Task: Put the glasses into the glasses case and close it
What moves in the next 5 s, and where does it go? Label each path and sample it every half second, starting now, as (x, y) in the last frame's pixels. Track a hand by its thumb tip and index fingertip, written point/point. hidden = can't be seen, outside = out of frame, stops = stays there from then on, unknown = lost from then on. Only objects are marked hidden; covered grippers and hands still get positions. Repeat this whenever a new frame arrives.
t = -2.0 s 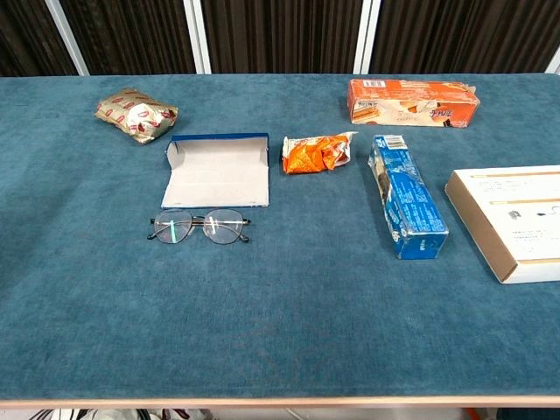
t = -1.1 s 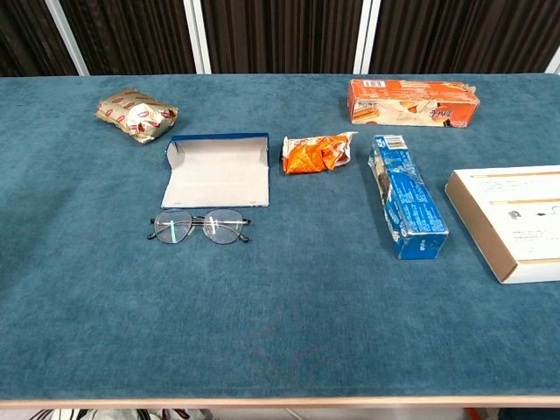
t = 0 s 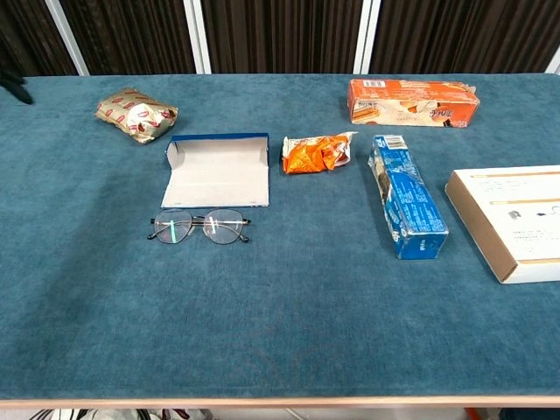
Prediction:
thin-framed eyeglasses: (200, 227) (200, 227) (200, 227) (200, 227) (200, 227) (199, 226) (198, 223) (200, 215) (211, 188) (216, 167) (215, 154)
five-fingered robot hand: (0, 138)/(32, 102) (130, 190)/(154, 170) (177, 210)/(192, 197) (191, 220)/(199, 213) (197, 222)/(200, 217) (198, 221)/(200, 217) (197, 217)/(200, 214) (197, 209)/(200, 206) (208, 183)/(212, 178) (212, 167)/(216, 161) (209, 156)/(214, 149)

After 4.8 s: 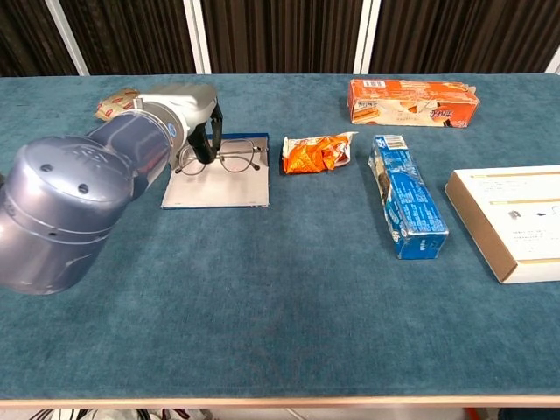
five-fingered robot hand: (211, 159)/(215, 152) (207, 150)/(211, 144) (213, 156)/(216, 150) (215, 158)/(219, 152) (215, 158)/(219, 152) (225, 157)/(230, 130) (209, 136)/(222, 94) (194, 151)/(213, 106) (196, 177)/(215, 133) (202, 189)/(219, 146) (205, 194)/(221, 152)

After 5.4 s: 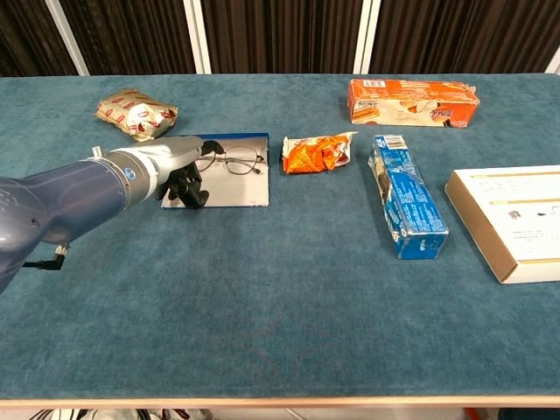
five-fingered robot hand: (207, 194)/(222, 153) (204, 194)/(219, 154) (203, 194)/(218, 154) (204, 192)/(218, 152) (205, 190)/(219, 148) (204, 188)/(216, 145) (205, 187)/(218, 145) (206, 194)/(222, 144) (199, 207)/(222, 142) (193, 211)/(222, 141) (196, 212)/(227, 144)

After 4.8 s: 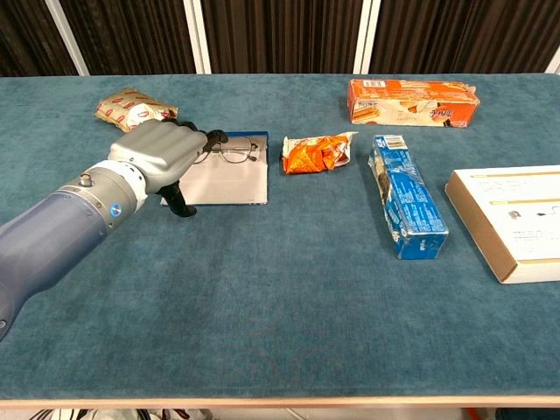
blue glasses case: (216, 169) (216, 169) (216, 169) (217, 166) (219, 162) (221, 154) (222, 148) (222, 148) (222, 148) (222, 148) (221, 156)
five-fingered robot hand: (194, 211)/(226, 141) (199, 213)/(229, 148) (202, 209)/(227, 148) (204, 206)/(227, 148) (204, 200)/(226, 148) (202, 187)/(226, 143) (203, 167)/(216, 142) (205, 168)/(213, 156) (205, 170)/(211, 158) (205, 170)/(212, 158) (199, 162)/(205, 153)

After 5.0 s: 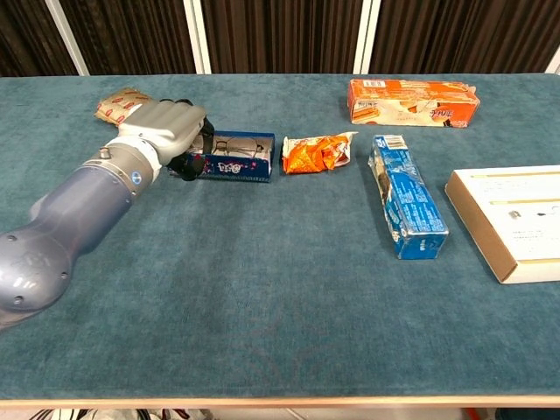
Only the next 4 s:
thin-framed eyeglasses: (222, 150) (207, 164) (207, 171) (209, 174) (208, 174) (207, 174) hidden hidden hidden
blue glasses case: (222, 156) (201, 166) (202, 172) stops
five-fingered robot hand: (201, 162)/(207, 153) (168, 158)/(175, 147) (176, 158)/(183, 148) (183, 155)/(187, 146) (185, 148)/(189, 138) (187, 148)/(191, 138) (190, 146)/(195, 137) (192, 150)/(200, 138) (199, 149)/(212, 103)

